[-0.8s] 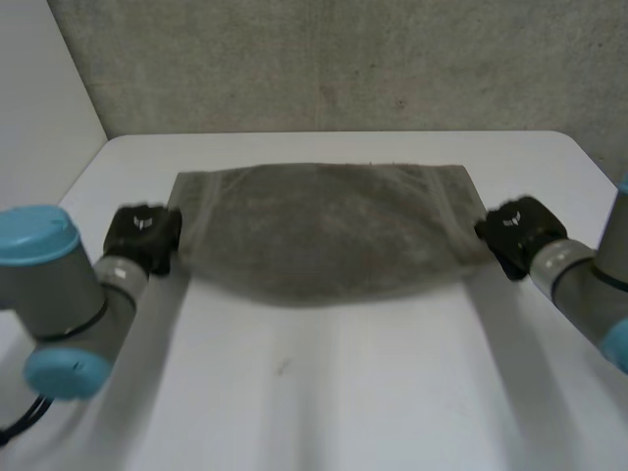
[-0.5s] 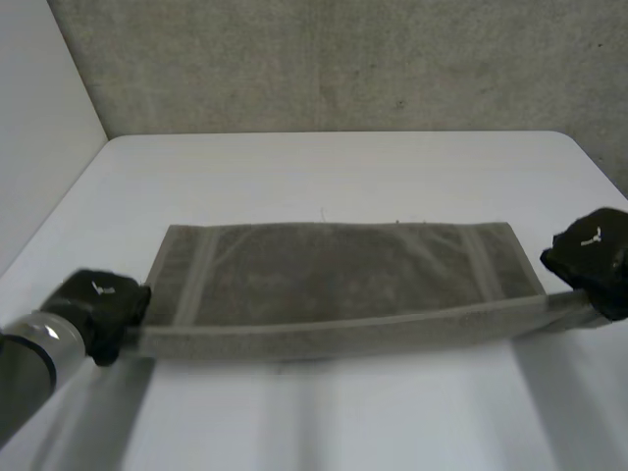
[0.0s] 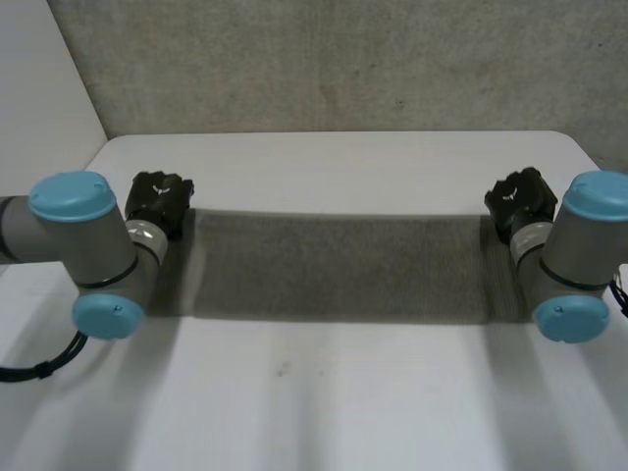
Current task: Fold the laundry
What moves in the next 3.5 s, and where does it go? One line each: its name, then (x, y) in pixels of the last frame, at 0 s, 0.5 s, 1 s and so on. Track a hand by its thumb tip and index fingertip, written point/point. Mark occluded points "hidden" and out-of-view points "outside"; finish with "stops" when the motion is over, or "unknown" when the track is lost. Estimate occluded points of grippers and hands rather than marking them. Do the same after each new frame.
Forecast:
gray towel: (345, 267) (345, 266) (345, 266) (341, 265) (347, 270) (355, 276) (357, 277) (336, 275)
left robot hand: (182, 223)/(189, 202) (173, 211)/(189, 137) (169, 231)/(170, 135) (167, 242)/(164, 144) (168, 246)/(166, 148) (169, 250)/(168, 152) (175, 260)/(176, 164) (183, 270)/(185, 173)
right robot hand: (503, 225)/(492, 207) (521, 198)/(502, 128) (534, 276)/(515, 219) (539, 292)/(527, 268) (429, 295)/(419, 278) (292, 301)/(281, 284) (422, 319)/(408, 288) (332, 296)/(318, 270)

